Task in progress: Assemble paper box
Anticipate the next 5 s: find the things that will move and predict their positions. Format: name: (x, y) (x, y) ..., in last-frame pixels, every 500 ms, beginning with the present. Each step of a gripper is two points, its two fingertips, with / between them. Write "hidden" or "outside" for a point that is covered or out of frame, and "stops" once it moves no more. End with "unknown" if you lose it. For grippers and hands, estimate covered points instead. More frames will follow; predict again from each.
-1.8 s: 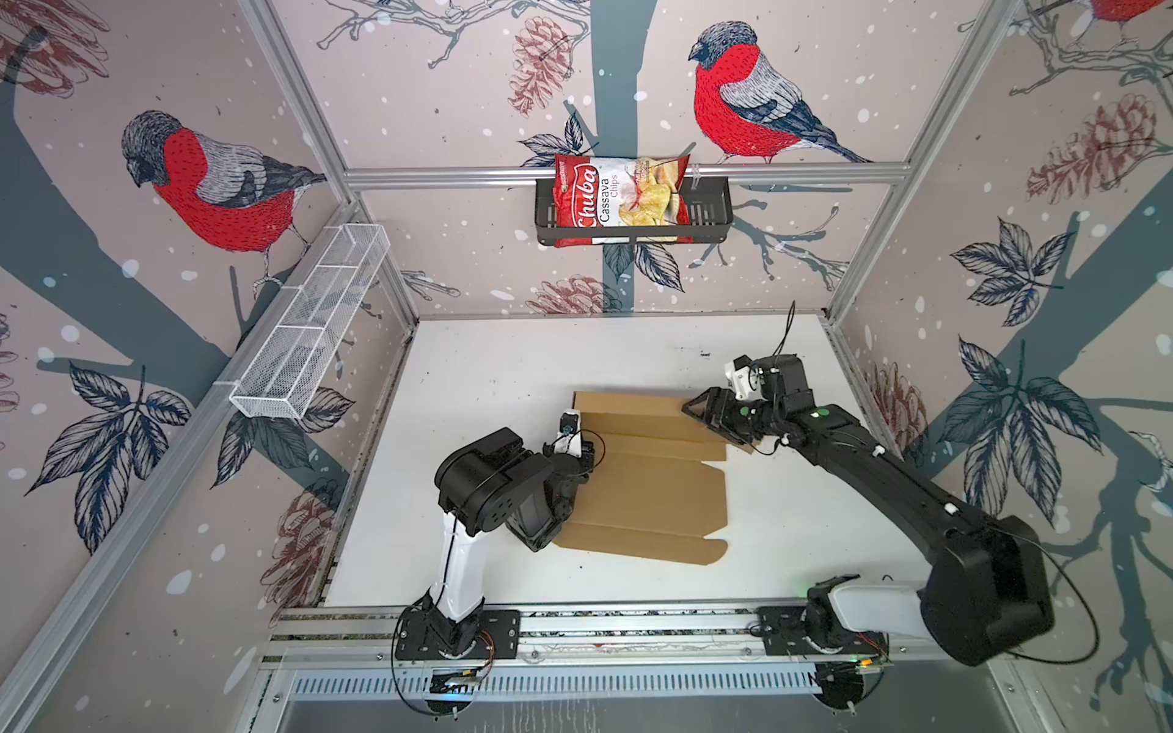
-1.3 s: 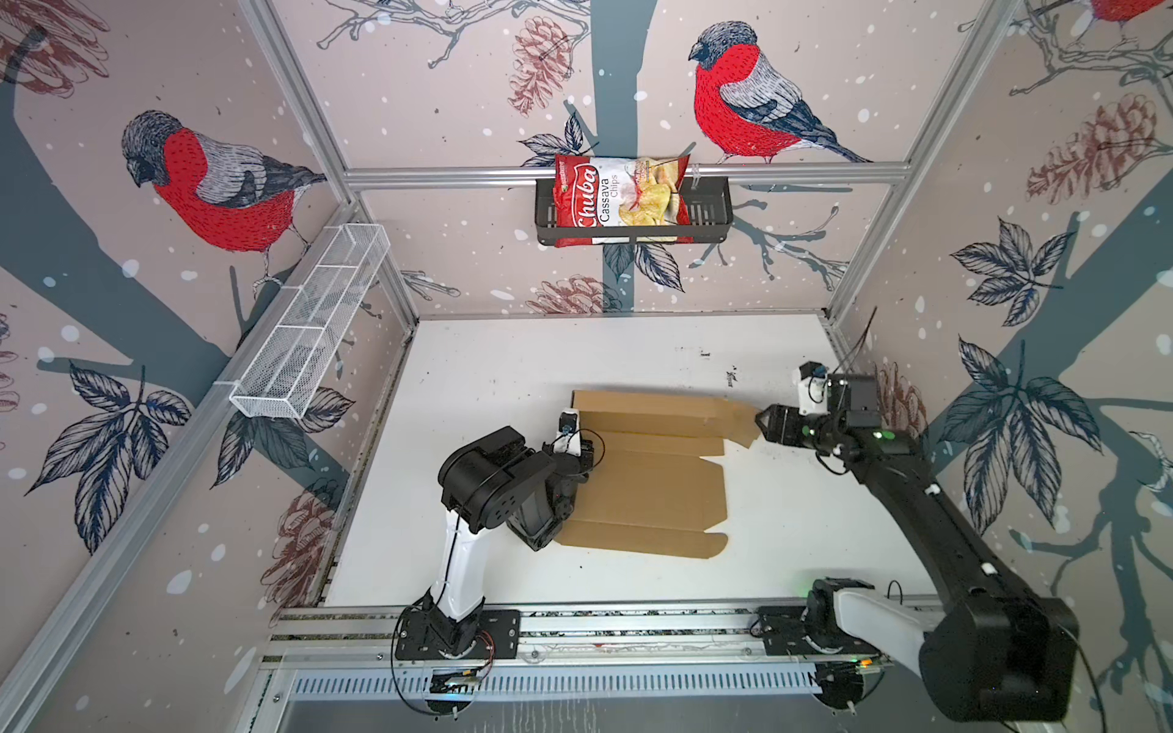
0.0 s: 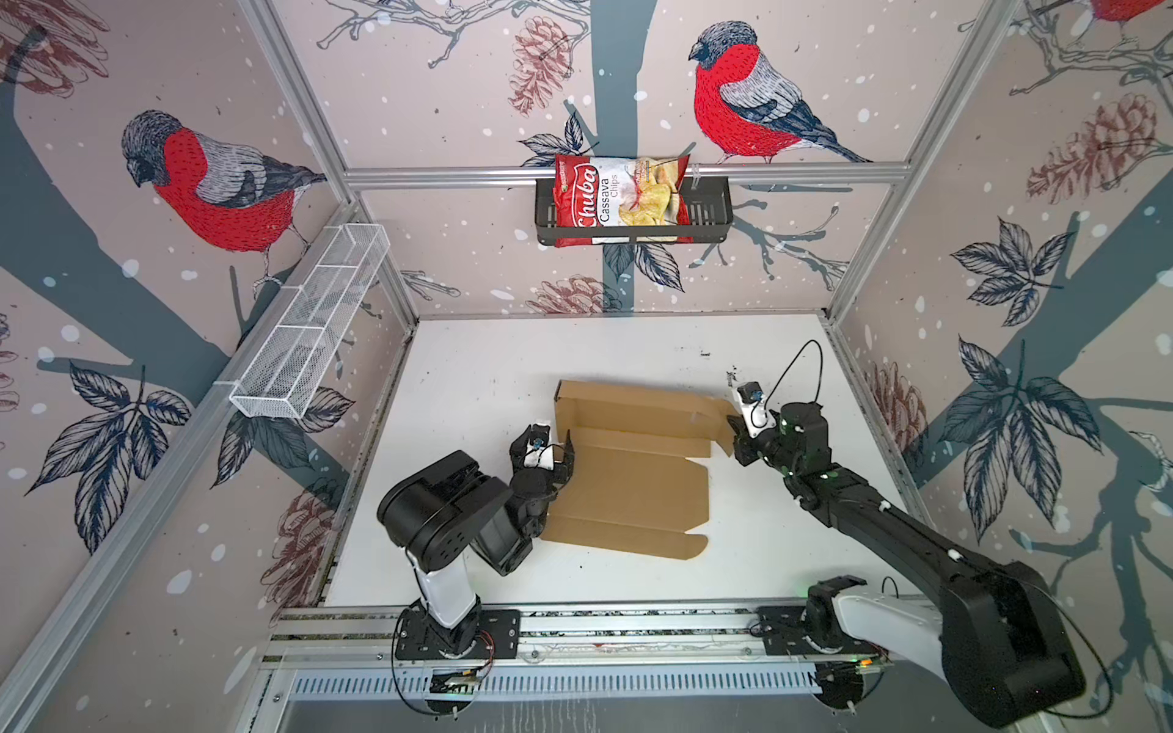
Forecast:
robot's left gripper: (532, 427)/(567, 432) (580, 425)/(616, 439) (489, 373)/(526, 373) (531, 384)/(548, 391) (540, 395)/(541, 395) (543, 396)/(544, 397) (548, 395)/(549, 395) (551, 395)/(552, 395) (549, 391)/(550, 391) (547, 387)/(548, 387) (534, 372)/(551, 377)
robot's right gripper: (730, 418)/(731, 418) (731, 417)/(733, 416) (740, 410)/(741, 409) (737, 412)/(738, 411) (729, 410)/(747, 397) (652, 361)/(670, 339) (622, 384)/(636, 371) (623, 368)/(639, 348) (627, 400)/(642, 370) (648, 419)/(654, 405) (665, 407)/(665, 406)

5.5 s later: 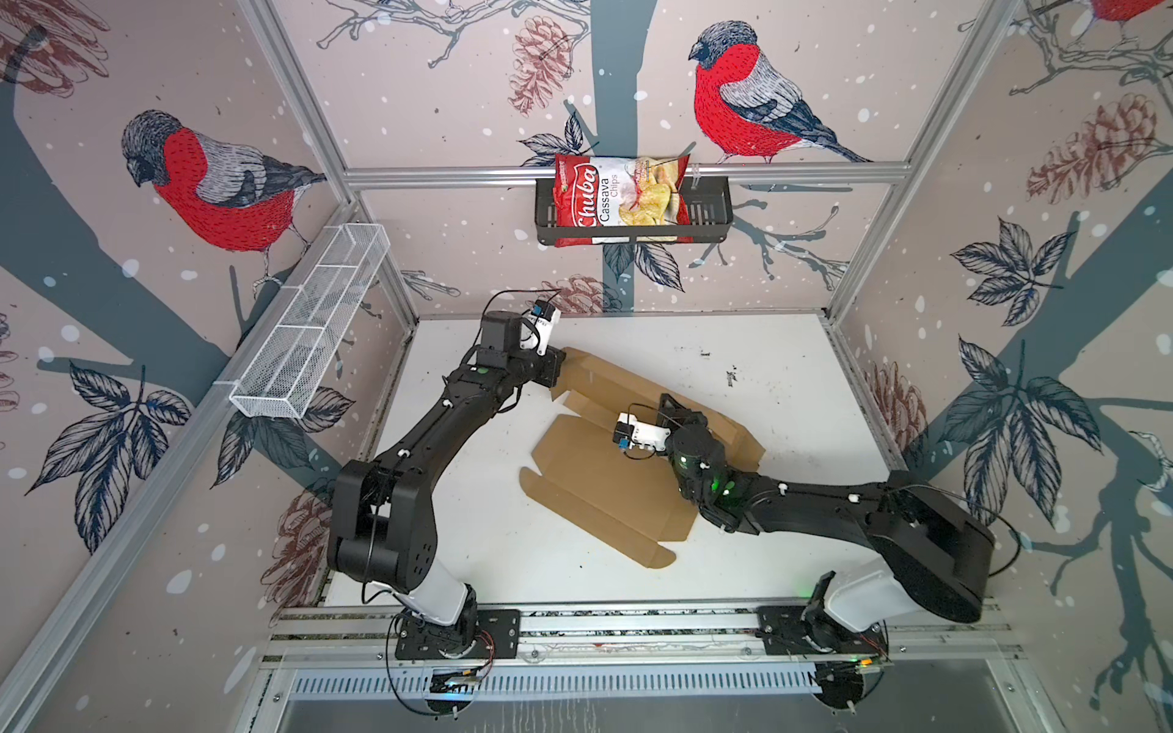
robot's left gripper: (563, 354)/(566, 355) (583, 377)/(584, 377) (514, 348)/(528, 353) (547, 367)/(557, 375) (567, 389)/(575, 399) (522, 364)/(539, 379) (550, 380)/(565, 402) (556, 379)/(557, 379) (566, 392)/(567, 393) (566, 411)/(583, 418) (491, 350)/(516, 358)

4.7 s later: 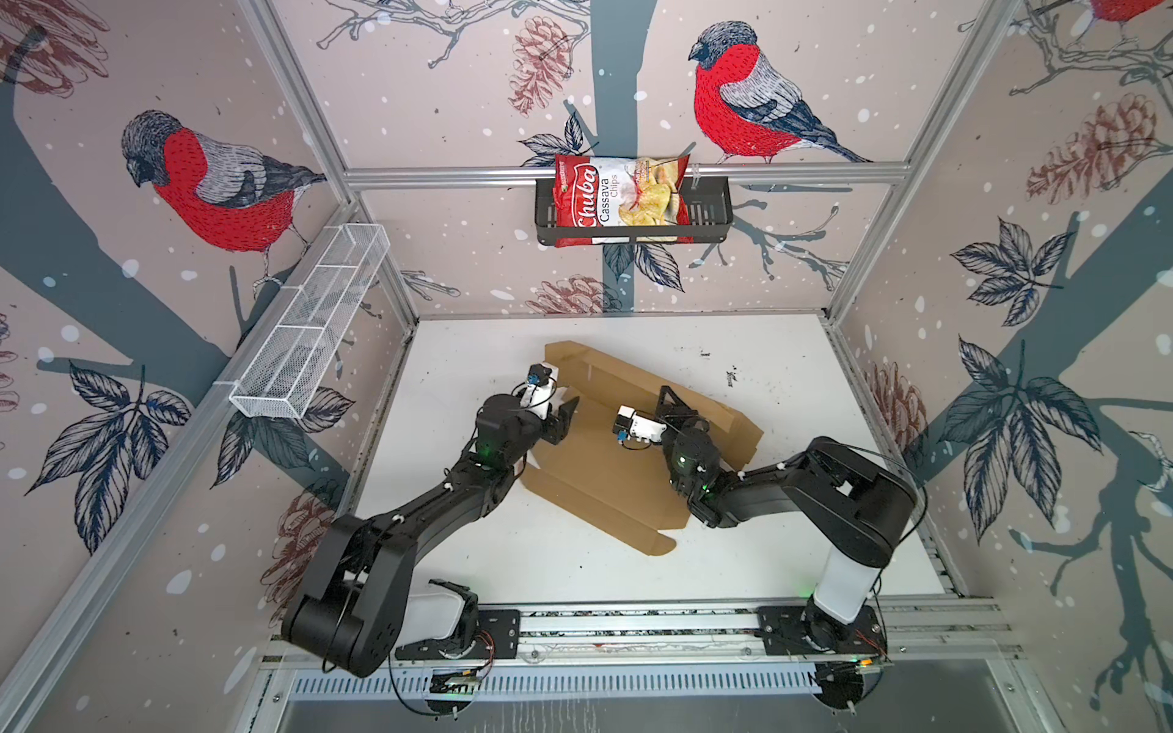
brown cardboard box blank: (636, 445) (639, 452) (642, 458) (642, 460) (638, 458) (635, 459) (636, 467) (656, 482) (655, 484) stops
robot's left gripper: (552, 386)/(576, 397) (494, 334)/(516, 343) (547, 361)/(561, 374) (558, 384)/(568, 400) (565, 398)/(577, 416) (570, 393)/(580, 405) (570, 402)/(578, 409) (586, 416)/(595, 421) (587, 420)/(599, 427) (584, 421)/(590, 423) (581, 426)/(584, 427)
robot's right gripper: (666, 388)/(666, 388) (669, 394)/(669, 394) (664, 396)/(664, 395) (664, 393)/(664, 392) (661, 390)/(661, 390) (656, 395)/(657, 395) (657, 401)/(657, 401) (676, 410)/(676, 410) (677, 414)/(677, 413) (672, 419)/(672, 418) (661, 430)/(664, 414)

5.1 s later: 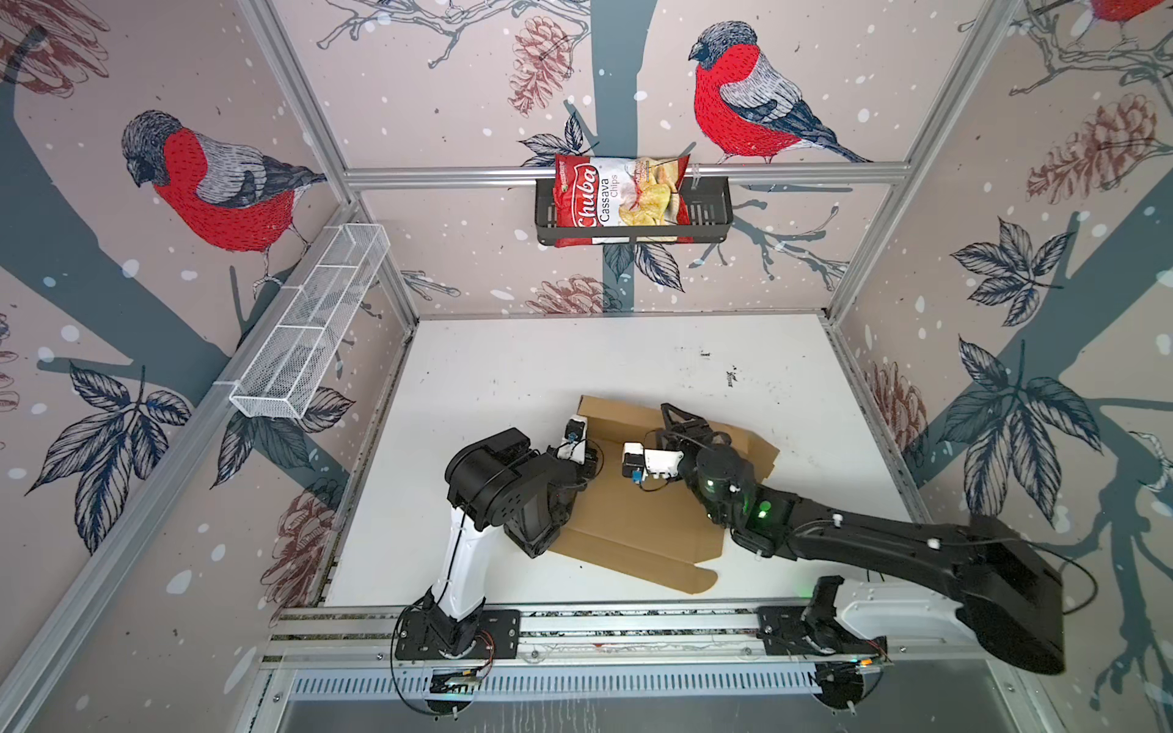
robot's right gripper: (658, 428)/(664, 405) (628, 403)/(647, 366) (593, 397)/(609, 386) (596, 413)/(607, 407) (596, 419)/(607, 412) (599, 417)/(610, 411) (601, 417)/(611, 412) (606, 409)/(620, 402) (669, 357)/(697, 352) (684, 410)/(716, 419) (678, 419)/(702, 430)

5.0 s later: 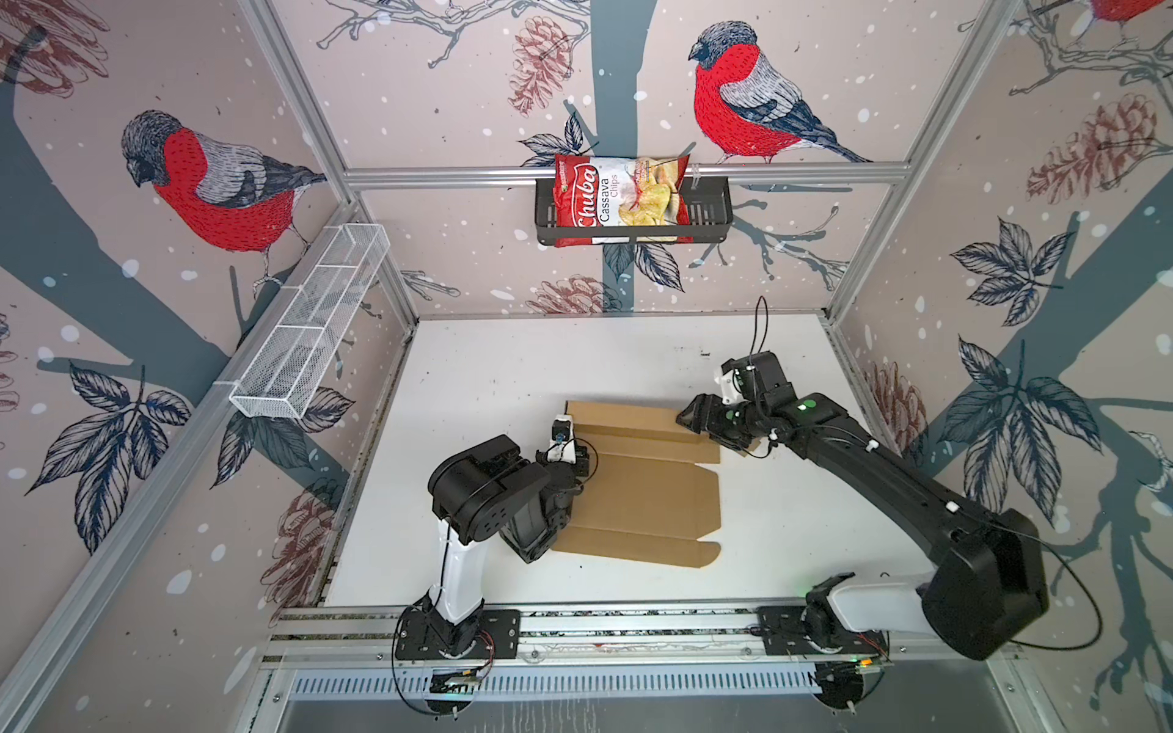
brown cardboard box blank: (643, 482) (637, 472) (631, 462) (630, 455) (632, 454) (626, 459) (623, 463) (623, 467) (621, 469) (610, 475) (605, 475)
robot's left gripper: (567, 425)/(570, 425) (558, 427)/(562, 427) (551, 419)/(554, 419) (549, 419)/(551, 418) (551, 416)/(554, 416) (550, 419)/(553, 419) (549, 421)/(552, 421) (546, 422)/(548, 422) (549, 418)/(552, 419) stops
robot's right gripper: (678, 419)/(703, 430) (682, 390)/(701, 403) (710, 442)/(728, 452) (690, 417)/(707, 423) (684, 409)/(699, 416) (667, 417)/(682, 419) (658, 428)/(681, 424) (744, 376)/(768, 378) (722, 394)/(738, 395) (690, 428)/(703, 424) (689, 446)/(703, 431)

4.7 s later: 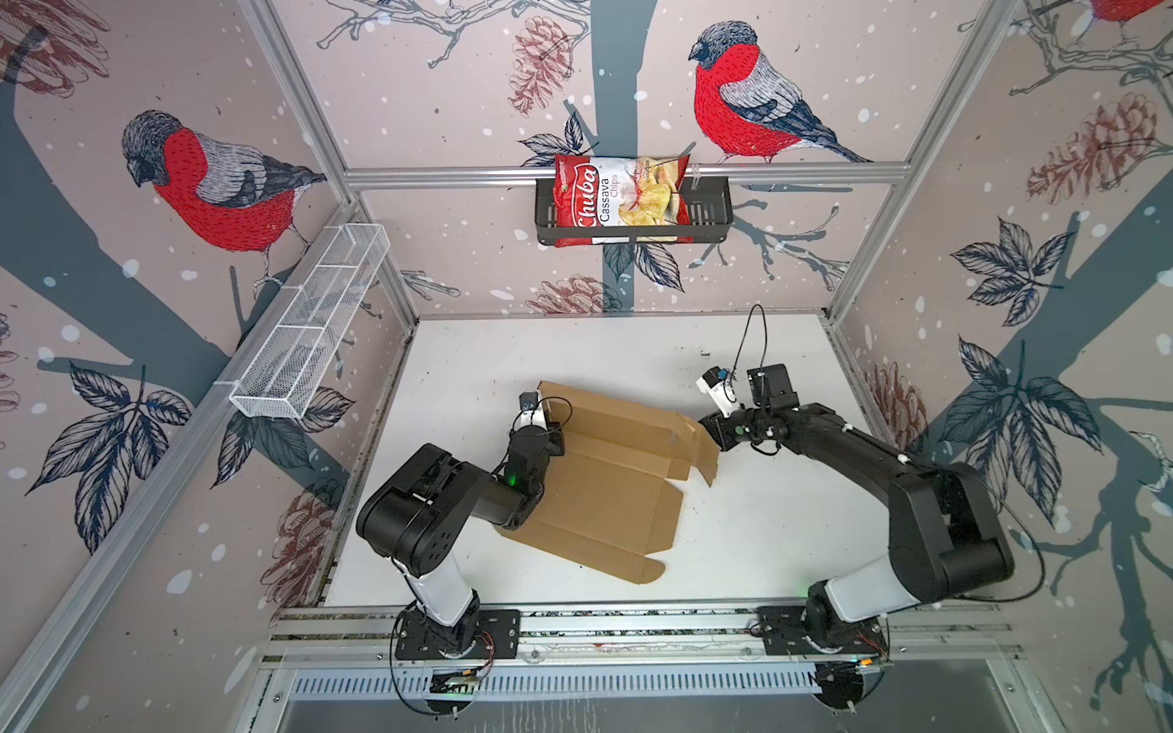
robot's right gripper: (685, 434)/(698, 427) (709, 431)/(727, 416) (707, 384)/(731, 364) (691, 408)/(706, 392) (683, 406)/(693, 397) (679, 398)/(690, 396) (681, 410)/(697, 405) (685, 406)/(694, 403) (674, 410)/(684, 409) (664, 403)/(680, 403) (673, 419)/(689, 416)

